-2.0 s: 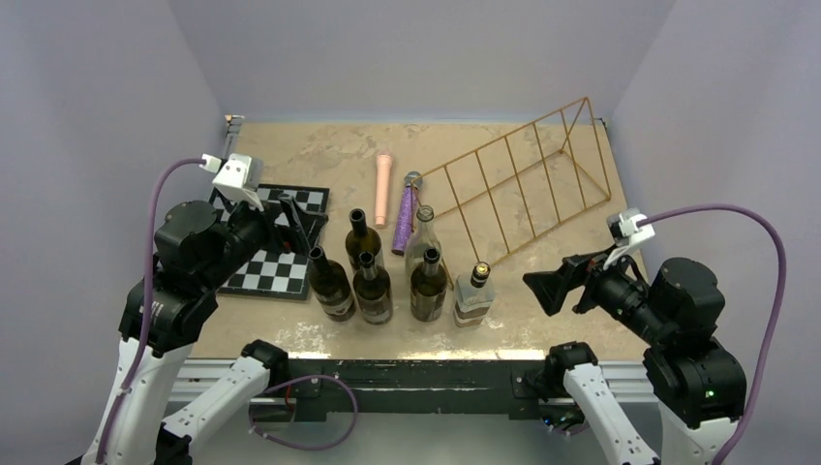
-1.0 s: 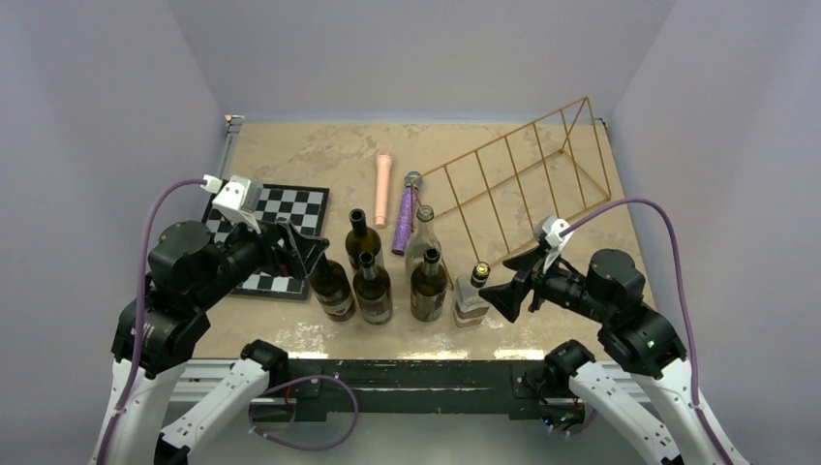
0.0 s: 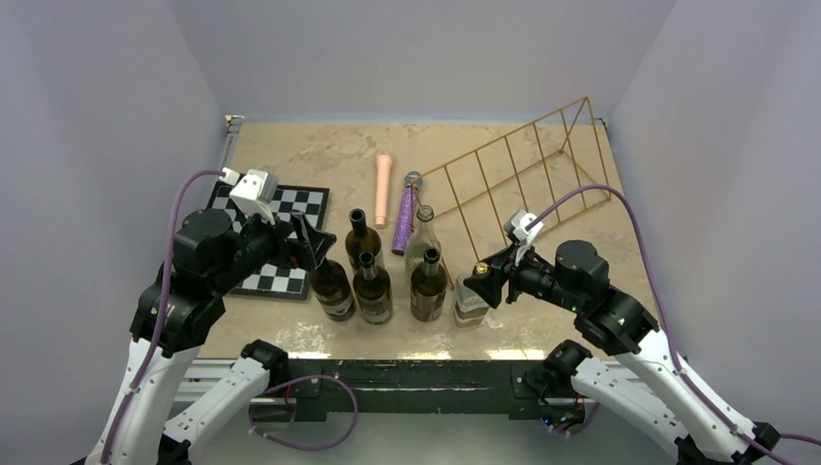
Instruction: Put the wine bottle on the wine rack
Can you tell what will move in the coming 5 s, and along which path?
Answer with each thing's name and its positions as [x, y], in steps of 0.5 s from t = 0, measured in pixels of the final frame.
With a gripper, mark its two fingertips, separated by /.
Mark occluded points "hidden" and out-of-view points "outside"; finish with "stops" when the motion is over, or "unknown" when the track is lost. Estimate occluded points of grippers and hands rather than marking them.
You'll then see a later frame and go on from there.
square clear liquor bottle: [472, 297] [483, 291] [520, 261] [565, 207] [593, 174] [603, 158] hidden hidden [570, 171] [567, 171] [563, 171]
robot's left gripper: [297, 224]/[334, 233] [294, 226]/[331, 235] [283, 230]/[322, 239] [282, 231]/[321, 241] [281, 226]/[318, 238] [261, 215]/[301, 230] [267, 212]/[307, 222] stops
robot's right gripper: [463, 278]/[478, 262] [470, 266]/[477, 258] [513, 229]/[525, 223] [580, 164]/[594, 163] [598, 143]/[610, 144] [621, 107]/[634, 108] [592, 123]/[603, 124] [582, 128]/[594, 129] [579, 133]/[590, 135] [573, 133]/[584, 134] [568, 128]/[579, 129]

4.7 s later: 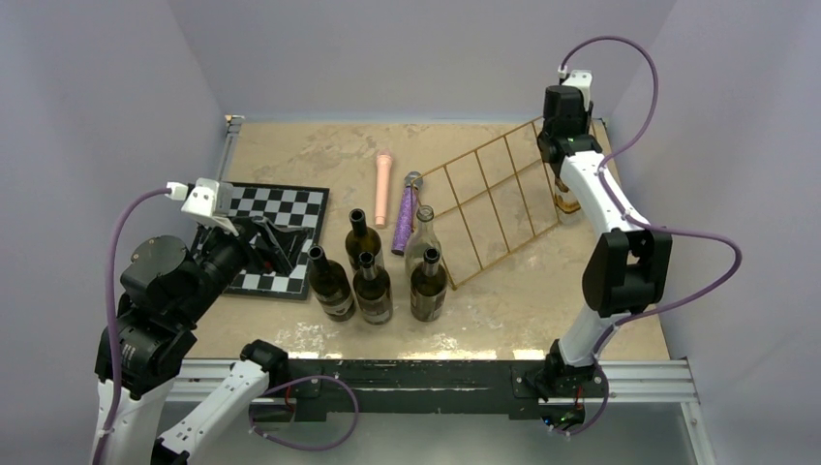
square clear liquor bottle: [564, 171] [562, 171] [561, 170] [560, 170] [559, 169] [556, 168] [553, 169] [546, 171] stops
round clear glass bottle: [423, 250] [423, 250] [423, 250] [423, 250] [423, 250] [423, 250] [418, 251] [408, 255] [402, 261] stops
gold wire wine rack: [514, 194] [514, 194] [514, 194] [514, 194] [513, 191] [512, 190] [503, 187] [494, 185] [488, 184] stops
purple glitter microphone: [407, 213] [407, 213] [407, 213] [407, 213] [407, 213] [406, 213] [398, 210] [386, 207] [375, 203] [368, 200] [368, 200]
pink microphone: [382, 189] [382, 189] [382, 189] [382, 189] [382, 189] [382, 189] [382, 189] [377, 189] [363, 186] [355, 186] [355, 186]
robot's left gripper: [266, 216]/[307, 224] [270, 217]/[310, 225] [273, 217]/[313, 225] [274, 218]/[314, 226] [276, 220]/[316, 228] [276, 221]/[316, 229] [276, 224]/[315, 232] [276, 225]/[316, 233] [276, 225]/[316, 233] [277, 226]/[316, 235] [278, 232]/[317, 242]
robot's right gripper: [572, 132]/[582, 133] [561, 127]/[578, 129] [547, 126]/[576, 128] [522, 127]/[552, 126] [484, 188]/[504, 180] [477, 197]/[487, 192] [477, 188]/[477, 188] [467, 182]/[467, 182] [448, 177]/[464, 177] [457, 151]/[490, 147] [432, 256]/[453, 229]

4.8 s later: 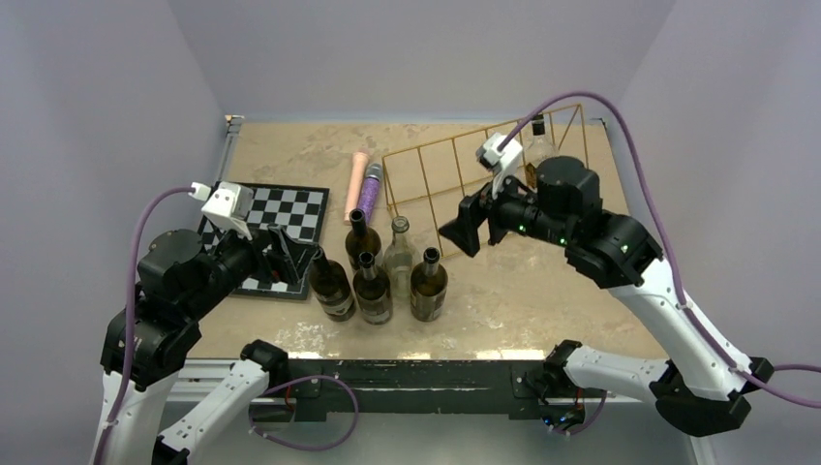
dark wine bottle with brown label: [428, 288] [428, 289] [427, 292] [459, 268] [537, 187] [581, 176] [580, 171] [576, 164] [574, 163] stops
robot's right gripper: [439, 227]/[465, 201] [421, 263]/[439, 239] [417, 265]/[424, 256] [450, 242]/[459, 234] [533, 153]/[547, 150] [585, 136]/[599, 136] [588, 132]/[601, 132] [581, 130]/[593, 131] [577, 132]/[589, 133] [573, 131]/[592, 132] [568, 136]/[591, 138]

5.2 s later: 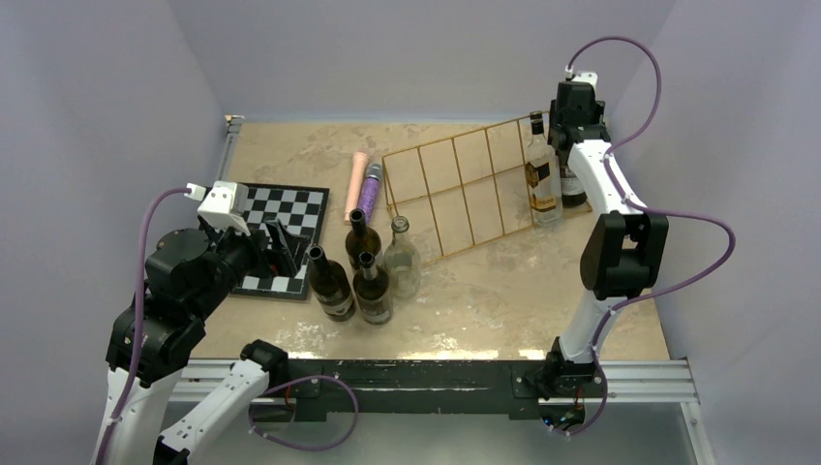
round clear glass bottle: [402, 261] [402, 261] [402, 261] [402, 261] [402, 261] [402, 261] [402, 261] [402, 261] [402, 261] [402, 262] [439, 255]
robot's left gripper: [266, 229]/[308, 234] [266, 229]/[308, 234] [267, 230]/[309, 234] [267, 231]/[309, 236] [269, 230]/[310, 236] [281, 239]/[318, 248] [286, 247]/[321, 260] [288, 249]/[321, 262] [289, 246]/[323, 260] [289, 247]/[322, 261] [280, 237]/[311, 258]
robot's right gripper: [566, 135]/[590, 137] [563, 121]/[582, 122] [566, 124]/[579, 123] [563, 129]/[587, 129] [541, 108]/[578, 112] [470, 182]/[503, 164] [408, 260]/[422, 226] [397, 249]/[418, 219] [383, 245]/[399, 225] [389, 238]/[398, 228] [428, 233]/[439, 224]

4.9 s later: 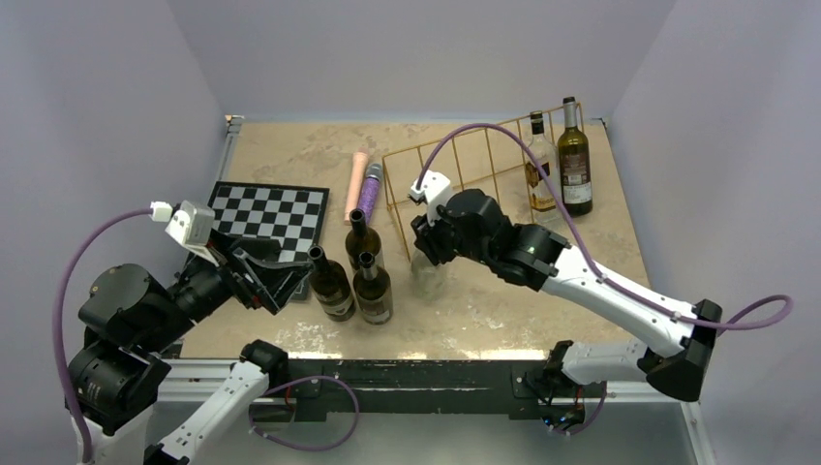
round clear glass bottle: [427, 261] [497, 229] [521, 205] [520, 191] [524, 192] [522, 191] [517, 185] [513, 179] stops
robot's right gripper: [417, 239]/[428, 230] [487, 189]/[502, 182] [517, 164]/[532, 160] [517, 152]/[532, 149] [521, 157]/[535, 155] [517, 156]/[531, 154] [511, 147]/[525, 145] [505, 150]/[513, 149] [491, 142]/[519, 135] [425, 223]/[441, 192] [392, 289]/[397, 251]

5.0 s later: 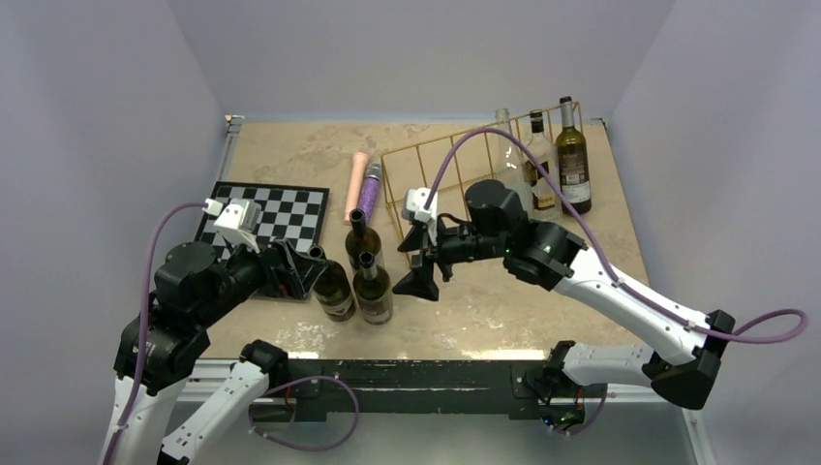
olive wine bottle with white label: [372, 290] [372, 290] [372, 290] [387, 283] [427, 264] [476, 234] [488, 225] [489, 210] [486, 200] [482, 192] [479, 188]
robot's right gripper: [393, 288]/[398, 250] [366, 292]/[376, 259] [356, 277]/[366, 257] [367, 279]/[373, 268] [408, 259]/[416, 248] [458, 209]/[470, 202] [486, 190]/[498, 185] [483, 176]/[494, 173] [480, 167]/[492, 165] [474, 158]/[485, 156] [468, 153]/[479, 150]

